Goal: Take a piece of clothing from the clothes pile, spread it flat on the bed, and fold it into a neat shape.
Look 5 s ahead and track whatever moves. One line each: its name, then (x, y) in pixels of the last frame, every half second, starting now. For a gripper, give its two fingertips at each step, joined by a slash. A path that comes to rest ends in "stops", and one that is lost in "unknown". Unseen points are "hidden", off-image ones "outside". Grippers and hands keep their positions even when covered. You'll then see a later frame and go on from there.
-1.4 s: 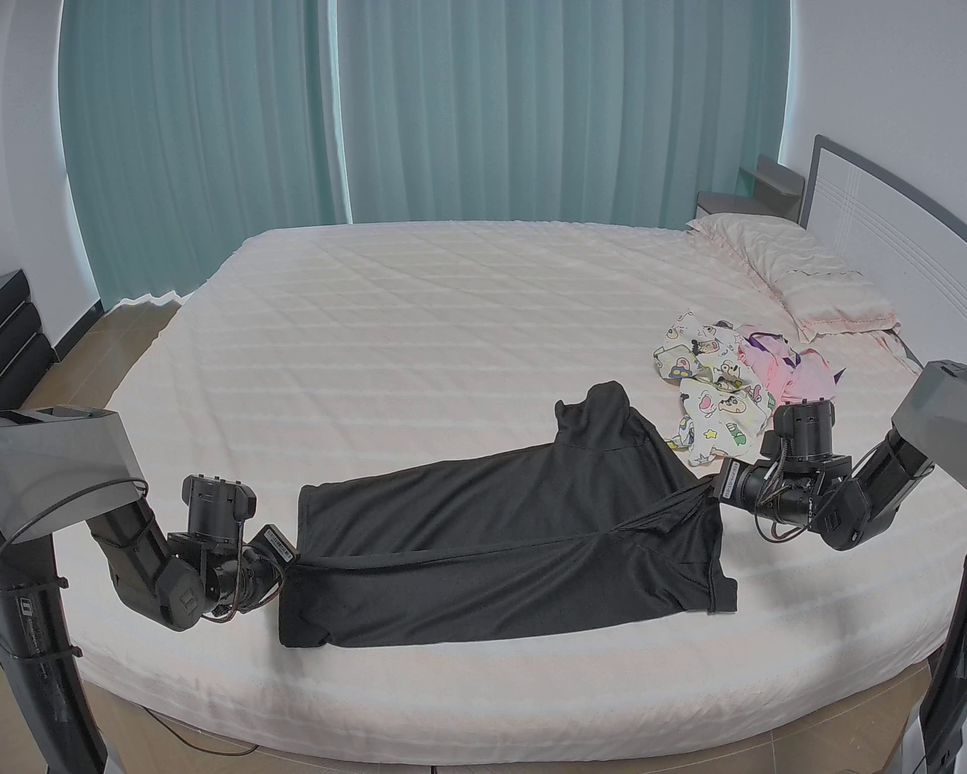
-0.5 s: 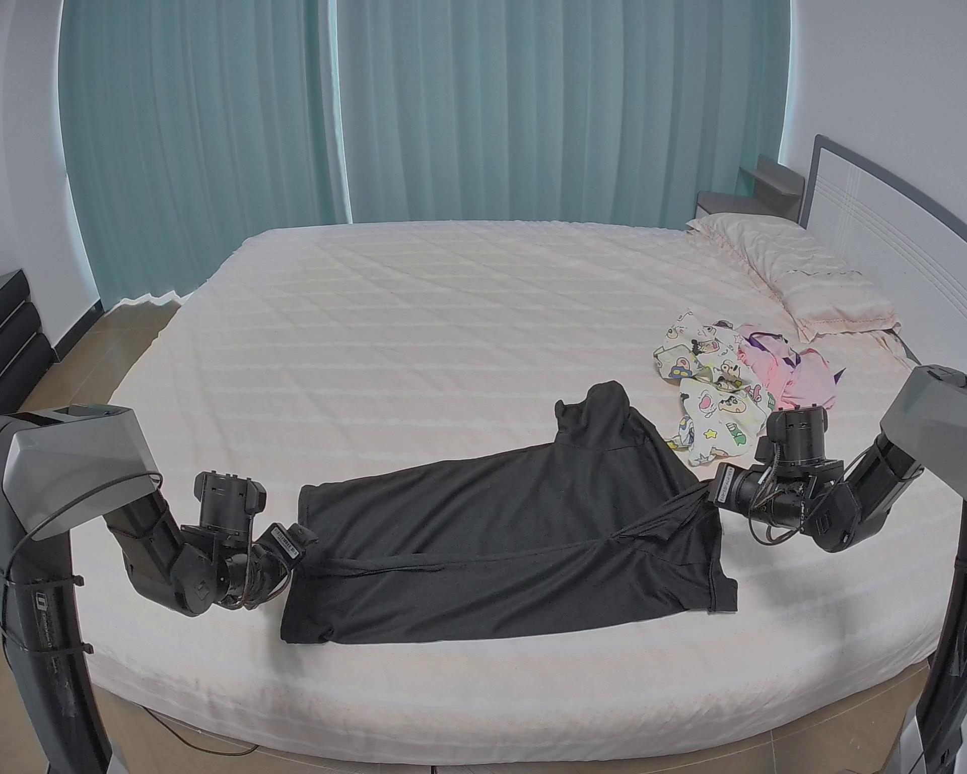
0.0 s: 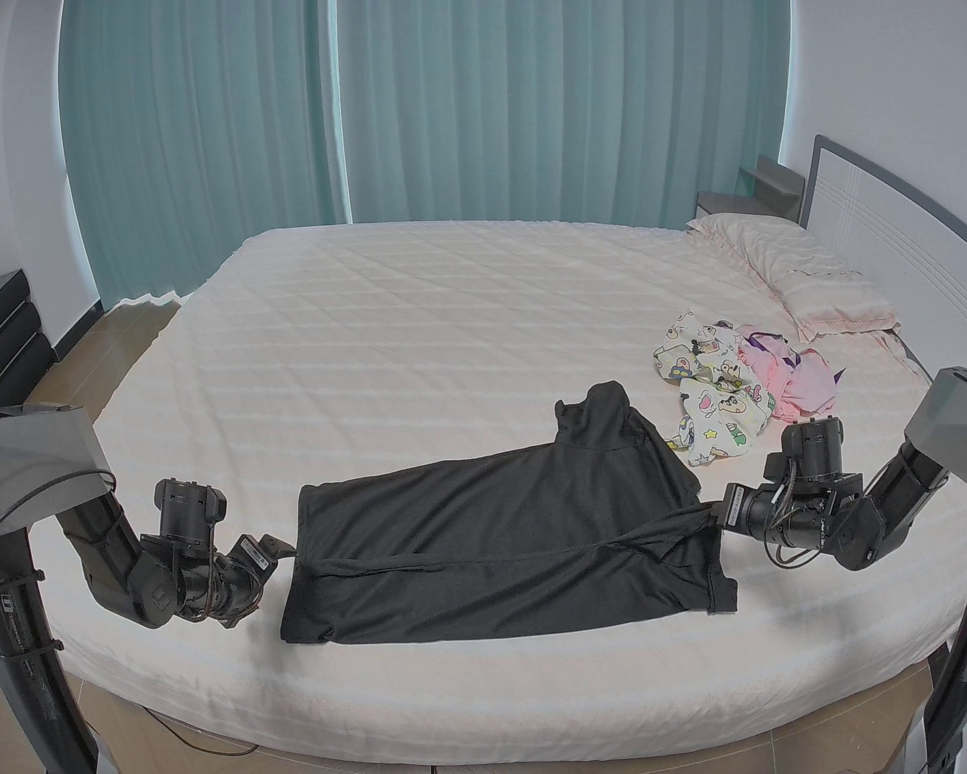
black T-shirt: (529, 541) (529, 542) (529, 544) (529, 561) (529, 588) (529, 592) stops
robot's left gripper: (256, 604)/(294, 553) (261, 617)/(299, 566) (267, 630)/(302, 575) (272, 640)/(310, 585) (261, 671)/(315, 640) (272, 675)/(329, 656) (284, 700)/(288, 699) (269, 713)/(282, 711) (240, 683)/(295, 661) (263, 657)/(311, 622) (278, 646)/(286, 641)
robot's right gripper: (715, 508)/(718, 509) (707, 560)/(748, 570) (707, 563)/(758, 583) (708, 557)/(759, 577) (708, 569)/(760, 586) (707, 575)/(759, 590) (706, 577)/(758, 592) (706, 579)/(758, 593) (706, 578)/(758, 593) (703, 583)/(756, 597) (702, 585)/(755, 599)

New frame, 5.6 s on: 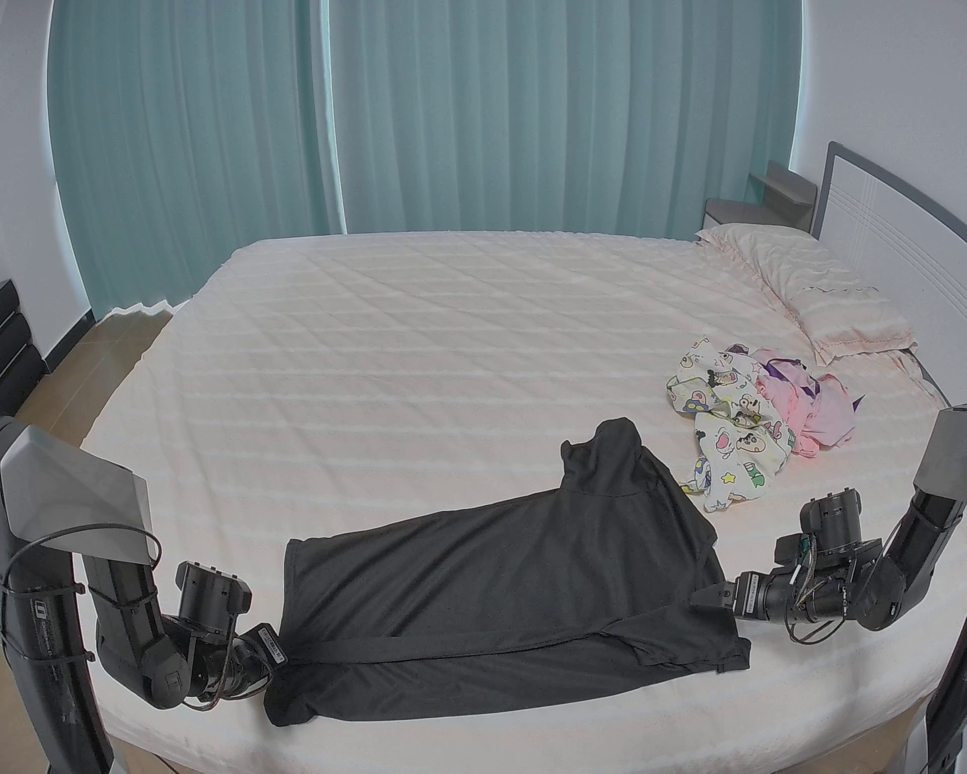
robot's left gripper: (271, 658)/(274, 656) (271, 657)/(274, 655) (271, 658)/(275, 656) (272, 659)/(275, 657) (276, 648)/(279, 646) (276, 637)/(279, 634) (274, 652)/(277, 650) (271, 688)/(274, 685) (268, 687)/(272, 685) (259, 647)/(262, 644) (268, 638)/(272, 636)
robot's right gripper: (695, 597)/(744, 606) (679, 585)/(723, 592) (691, 600)/(702, 602) (718, 583)/(720, 583) (719, 569)/(721, 570) (718, 565)/(720, 566) stops

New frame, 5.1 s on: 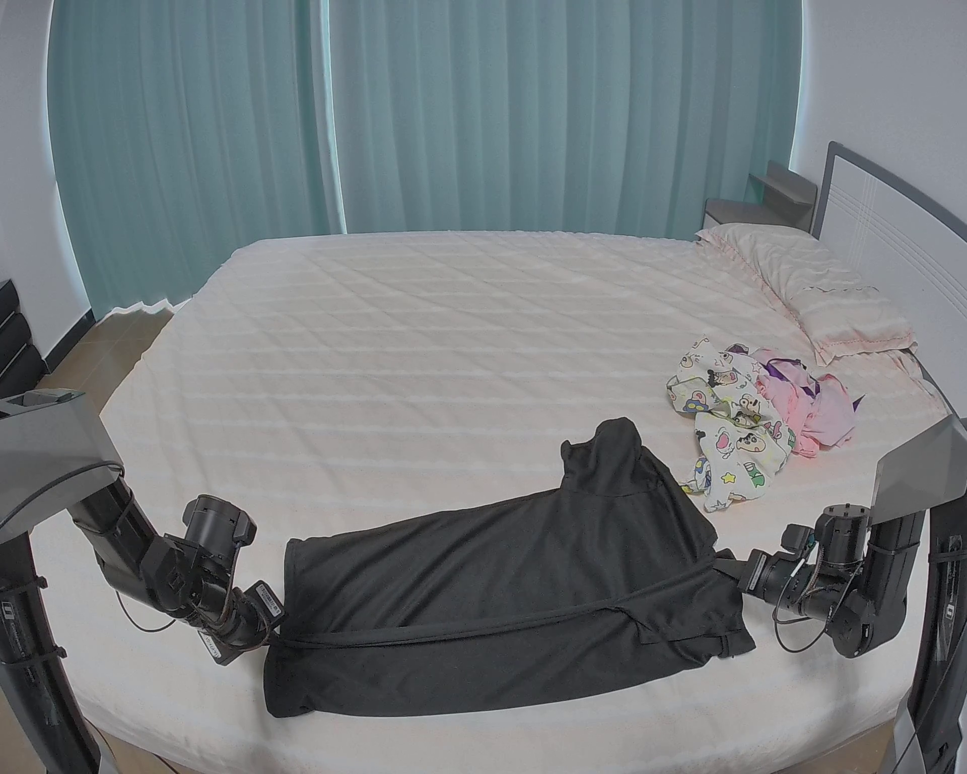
black T-shirt: (526, 594) (526, 594) (526, 594) (526, 592) (525, 577) (524, 553) stops
robot's left gripper: (271, 639)/(274, 637) (274, 640)/(277, 638) (253, 658)/(300, 623) (259, 667)/(306, 622) stops
robot's right gripper: (719, 561)/(721, 562) (718, 562)/(720, 563) (705, 554)/(731, 566) (714, 526)/(744, 558) (680, 552)/(711, 598) (658, 546)/(690, 590) (654, 546)/(688, 588) (679, 565)/(681, 568) (684, 551)/(686, 553) (687, 547)/(689, 549) (697, 523)/(700, 525)

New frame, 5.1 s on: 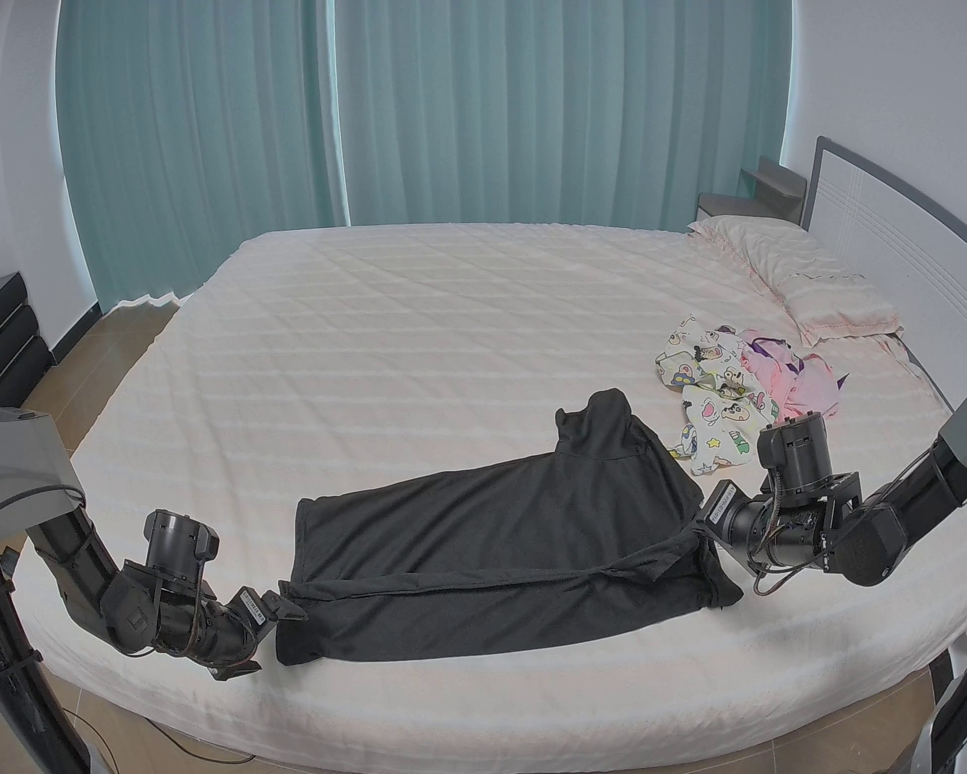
robot's left gripper: (259, 665)/(303, 616) (259, 665)/(303, 616) (259, 666)/(304, 617) (259, 664)/(303, 615) (264, 648)/(305, 596) (255, 633)/(296, 581) (254, 630)/(296, 580) (257, 630)/(298, 579) (274, 604)/(313, 551) (282, 599)/(315, 561) (292, 589)/(294, 586)
robot's right gripper: (698, 524)/(701, 527) (707, 571)/(710, 573) (690, 581)/(745, 616) (668, 546)/(720, 566) (657, 533)/(705, 547) (679, 545)/(681, 545) (701, 522)/(704, 523) (703, 522)/(705, 524) (699, 522)/(701, 523) (699, 522)/(701, 523) (703, 509)/(705, 511)

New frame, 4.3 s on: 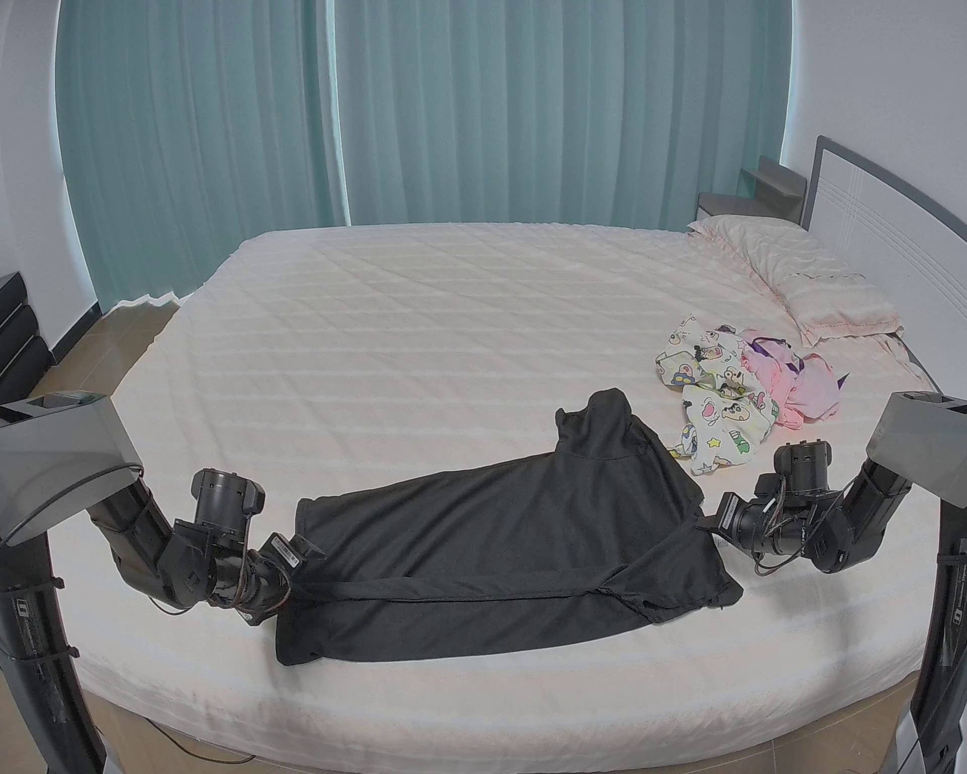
black T-shirt: (524, 552) (524, 551) (524, 550) (524, 551) (524, 552) (525, 560) (526, 599) (511, 608) (491, 608) stops
robot's left gripper: (278, 607)/(320, 556) (296, 587)/(298, 584) (284, 590)/(286, 587) (281, 594)/(291, 583) (260, 610)/(300, 559) (244, 591)/(274, 531) (243, 591)/(274, 531) (246, 593)/(277, 533) (237, 589)/(277, 541) (242, 564)/(285, 531) (247, 559)/(289, 537)
robot's right gripper: (699, 522)/(701, 523) (701, 520)/(703, 521) (705, 512)/(707, 514) (701, 517)/(706, 521) (691, 494)/(726, 525) (693, 487)/(727, 520) (690, 491)/(725, 523) (689, 491)/(724, 523) (684, 495)/(720, 527) (682, 498)/(718, 530) (670, 506)/(707, 535)

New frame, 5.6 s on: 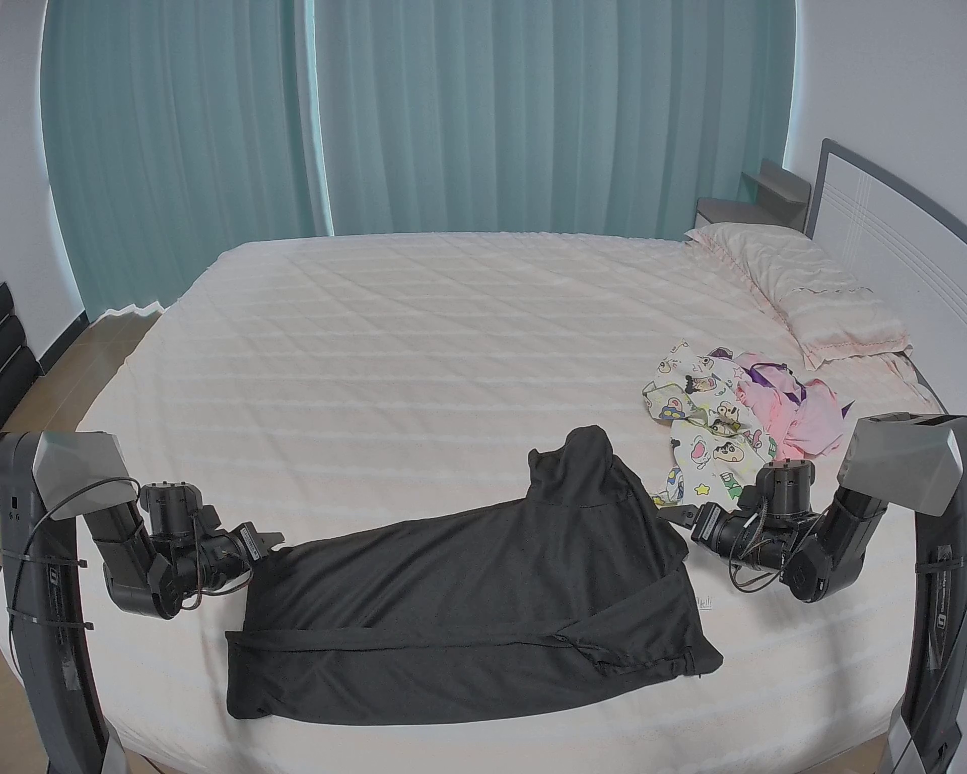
black T-shirt: (491, 605) (488, 603) (486, 601) (485, 601) (485, 601) (485, 602) (485, 601) (483, 596) (479, 591) stops
robot's left gripper: (263, 548)/(281, 537) (260, 530)/(262, 529) (239, 525)/(241, 523) (240, 532)/(242, 530) (241, 537)/(243, 535) (241, 537)/(243, 535) (240, 532)/(241, 530) (232, 522)/(234, 520) (216, 510)/(218, 508) stops
robot's right gripper: (662, 511)/(700, 539) (654, 502)/(694, 529) (645, 492)/(685, 519) (619, 451)/(664, 474) (579, 457)/(630, 468) (596, 458)/(646, 470) (626, 471)/(629, 472) (648, 456)/(652, 457) (650, 447)/(653, 448) (655, 456)/(658, 457) (659, 443)/(662, 445)

